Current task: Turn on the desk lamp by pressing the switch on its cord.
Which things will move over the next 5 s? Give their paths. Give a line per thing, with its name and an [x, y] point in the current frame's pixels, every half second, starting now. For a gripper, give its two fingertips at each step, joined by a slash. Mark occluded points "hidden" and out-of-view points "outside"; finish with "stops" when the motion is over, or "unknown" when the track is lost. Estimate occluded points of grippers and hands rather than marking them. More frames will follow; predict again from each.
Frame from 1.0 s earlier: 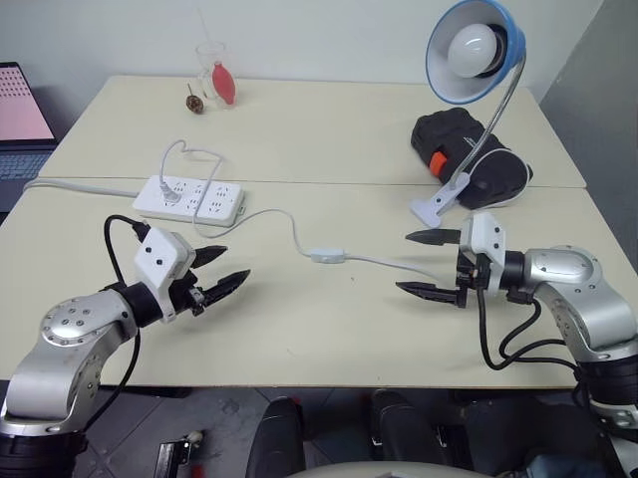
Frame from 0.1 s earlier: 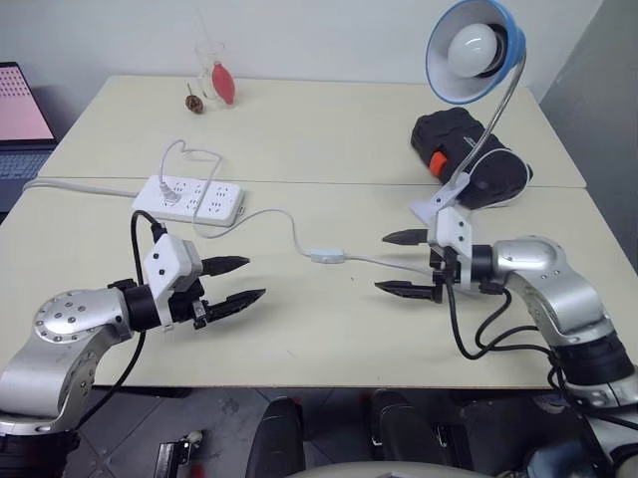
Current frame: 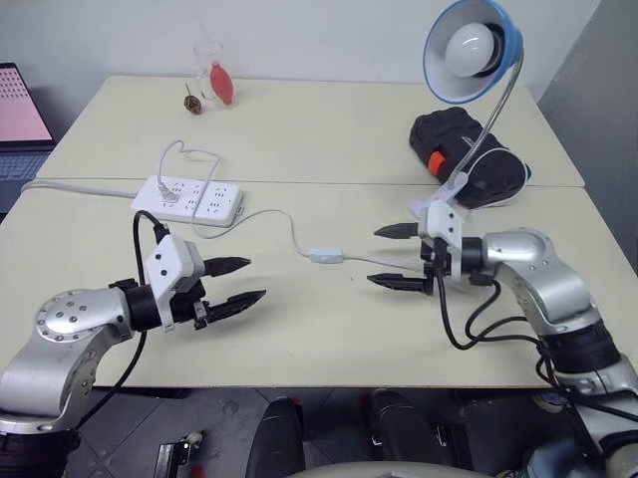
white inline cord switch: [327, 256] [326, 256] [324, 256] [321, 257] [317, 260] [314, 262] [314, 264] [313, 266] [314, 267] [315, 266] [318, 262]
left gripper: [251, 261]/[266, 291] [254, 264]/[269, 294] [258, 267]/[272, 297] [268, 264]/[281, 294] [283, 257]/[295, 287] [299, 250]/[309, 281] [303, 251]/[312, 282] [314, 257]/[320, 278] [318, 264]/[321, 278] [310, 259]/[316, 283] [286, 255]/[297, 292]
right gripper: [374, 234]/[367, 278] [355, 239]/[350, 274] [337, 245]/[332, 270] [332, 249]/[329, 267] [330, 252]/[328, 268] [329, 254]/[327, 269] [329, 256]/[327, 271] [327, 259]/[326, 273] [328, 259]/[327, 274] [328, 258]/[327, 273] [331, 254]/[330, 268]

